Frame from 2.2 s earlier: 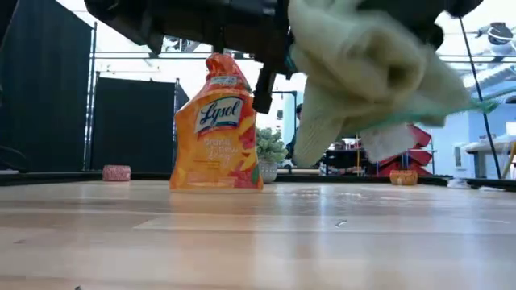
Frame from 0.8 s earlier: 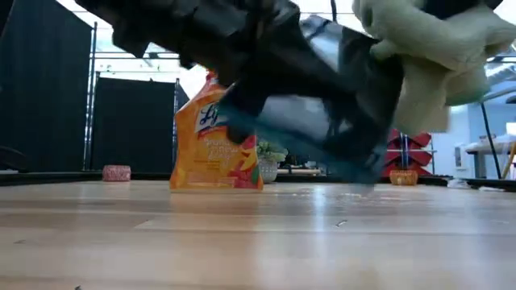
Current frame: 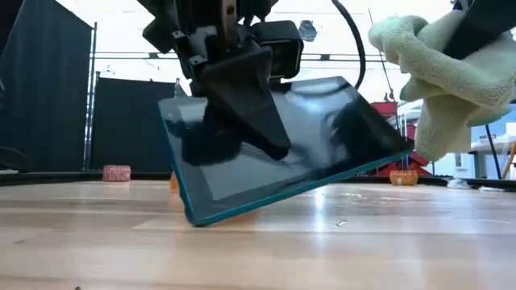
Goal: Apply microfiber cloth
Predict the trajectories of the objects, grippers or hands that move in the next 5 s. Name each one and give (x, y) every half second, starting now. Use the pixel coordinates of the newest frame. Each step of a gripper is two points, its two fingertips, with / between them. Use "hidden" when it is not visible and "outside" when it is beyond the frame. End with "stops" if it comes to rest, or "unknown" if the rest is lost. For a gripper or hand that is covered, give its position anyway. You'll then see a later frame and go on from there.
teal tablet: (278, 150) (282, 176) (305, 211) (309, 211) (314, 211) (318, 211) (316, 211) (315, 211) (315, 211) (320, 210) (325, 209)
light green microfiber cloth: (445, 79) (445, 79) (442, 74) (408, 108) (374, 142) (389, 174) (292, 153) (361, 169) (290, 143) (313, 154) (335, 165)
left gripper: (281, 156)/(281, 149) (279, 171)/(276, 174) (252, 119)/(224, 109) (242, 147)/(222, 140) (232, 176)/(221, 171) (223, 198)/(219, 196) (224, 199)/(220, 197) (222, 199)/(218, 197) (223, 199)/(219, 197) (227, 198)/(223, 196) (231, 198)/(226, 195)
right gripper: (443, 58)/(454, 70) (443, 58)/(454, 70) (439, 50)/(450, 63) (404, 95)/(409, 100) (369, 140)/(368, 138) (387, 177)/(377, 169) (266, 137)/(279, 147) (374, 169)/(366, 163) (264, 101)/(279, 113) (299, 128)/(305, 133) (334, 155)/(332, 153)

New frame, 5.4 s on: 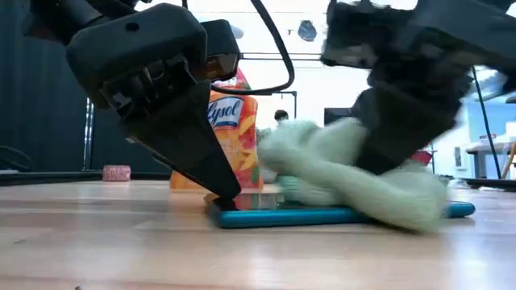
teal tablet: (329, 209) (319, 209) (316, 209) (316, 209) (330, 205) (350, 171) (350, 99) (342, 40) (340, 39) (348, 26) (360, 21)
light green microfiber cloth: (353, 174) (446, 152) (495, 179) (505, 189) (506, 190) (504, 192) (497, 194) (492, 195) stops
left gripper: (234, 197)/(229, 195) (224, 175)/(219, 172) (202, 147)/(199, 143) (180, 166)/(184, 161) (181, 196)/(191, 189) (207, 176)/(214, 167) (223, 82)/(219, 74) (252, 0)/(230, 0) (298, 3)/(278, 0) (295, 19)/(290, 0) (284, 10)/(276, 0)
right gripper: (361, 177)/(353, 169) (477, 145)/(469, 150) outside outside (392, 155)/(410, 190) (381, 147)/(397, 178) (374, 89)/(385, 98) (355, 39)/(362, 31) (351, 48)/(356, 39) (361, 32)/(366, 23) (376, 21)/(381, 12)

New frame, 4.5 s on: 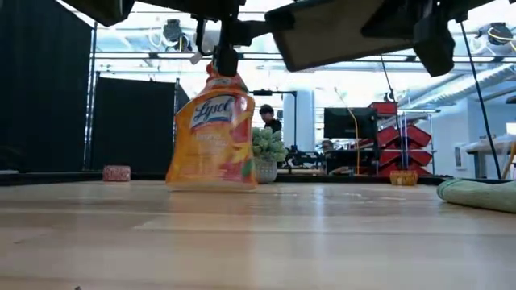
teal tablet: (348, 26) (360, 21) (371, 16) (392, 8) (363, 11) (340, 4) (328, 1) (335, 2) (337, 2) (331, 2) (327, 3)
left gripper: (295, 19)/(290, 0) (284, 10)/(276, 0) (272, 0)/(262, 0) outside outside (270, 0)/(266, 0) (261, 0)/(257, 0) (271, 0)/(265, 0) (277, 0)/(268, 0) (283, 0)/(276, 0) (293, 0)/(290, 0)
right gripper: (361, 32)/(366, 23) (376, 21)/(381, 12) (390, 10)/(395, 2) (415, 0)/(419, 0) (385, 6)/(389, 0) outside outside outside outside outside outside

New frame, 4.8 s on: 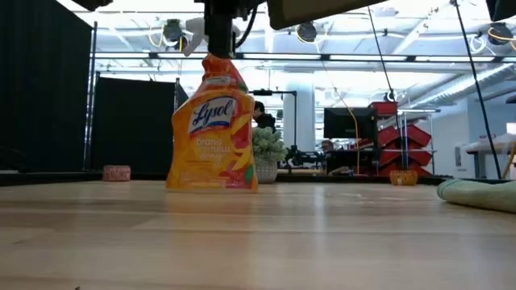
teal tablet: (327, 3) hidden hidden (173, 2) (151, 35) (131, 81) (147, 111) (163, 117) (162, 79) (161, 56) (173, 61)
orange Lysol spray bottle: (213, 118) (213, 118) (213, 118) (212, 118) (209, 118) (207, 117) (214, 112) (223, 106) stops
left gripper: (294, 0)/(290, 0) (290, 0)/(290, 0) outside outside outside (108, 56)/(101, 57) (127, 82)/(120, 83) (148, 89)/(141, 90) (149, 51)/(142, 52) (148, 27)/(140, 29) (159, 33)/(152, 35)
right gripper: outside outside outside (333, 27)/(335, 5) (298, 71)/(304, 63) (258, 120)/(269, 127) (250, 129)/(264, 138) (261, 124)/(272, 139) (305, 54)/(304, 85) (312, 31)/(313, 48) (284, 32)/(290, 33)

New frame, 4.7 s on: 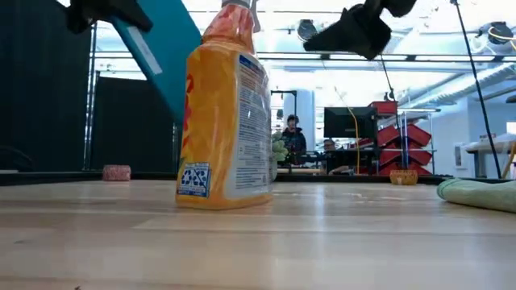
teal tablet: (163, 56) (179, 64) (195, 67) (209, 62) (223, 57) (212, 46) (174, 59) (138, 79) (113, 92) (87, 105) (102, 97)
orange Lysol spray bottle: (227, 106) (227, 106) (221, 106) (208, 105) (195, 105) (199, 105) (196, 106) (193, 106) (196, 106) (198, 106) (217, 107)
left gripper: (150, 28)/(143, 30) (166, 37)/(158, 38) (179, 39)/(172, 40) (189, 32)/(182, 34) (200, 26)/(193, 27) (187, 17)/(180, 19) (154, 34)/(146, 35) (120, 50)/(112, 50) (93, 53)/(84, 52) (65, 56)/(56, 54) (80, 47)/(71, 46)
right gripper: (304, 47)/(308, 48) (271, 23)/(278, 23) (243, 8)/(251, 11) (222, 7)/(231, 18) (202, 7)/(210, 25) (210, 2)/(217, 20) (223, 10)/(236, 24) (228, 32)/(247, 45) (229, 58)/(250, 71) (230, 85)/(253, 97) (239, 56)/(260, 70)

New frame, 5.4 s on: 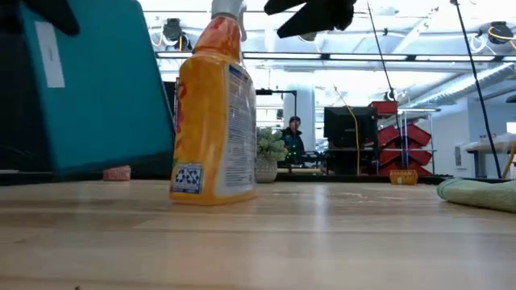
teal tablet: (98, 85) (102, 83) (102, 79) (116, 68) (140, 53) (168, 46) (200, 44) (231, 42) (230, 43) (222, 44) (222, 43)
orange Lysol spray bottle: (216, 107) (218, 107) (218, 107) (219, 107) (219, 107) (221, 107) (224, 106) (228, 105) (257, 105) (290, 106) (311, 110)
left gripper: (76, 33)/(67, 32) (79, 31)/(70, 31) (78, 29)/(70, 28) (95, 25)/(87, 24) (123, 21)/(115, 21) (151, 18)/(144, 19) (179, 17)/(172, 18) (207, 15)/(200, 16) (206, 18)/(198, 19) (199, 21)/(191, 22) (199, 19)/(192, 20)
right gripper: (264, 10)/(277, 34) (262, 10)/(277, 36) (230, 13)/(254, 39) (212, 11)/(239, 37) (203, 4)/(230, 31) (202, 2)/(226, 27) (206, 3)/(227, 25) (210, 4)/(227, 23) (234, 6)/(251, 24) (261, 11)/(278, 28) (285, 27)/(299, 39)

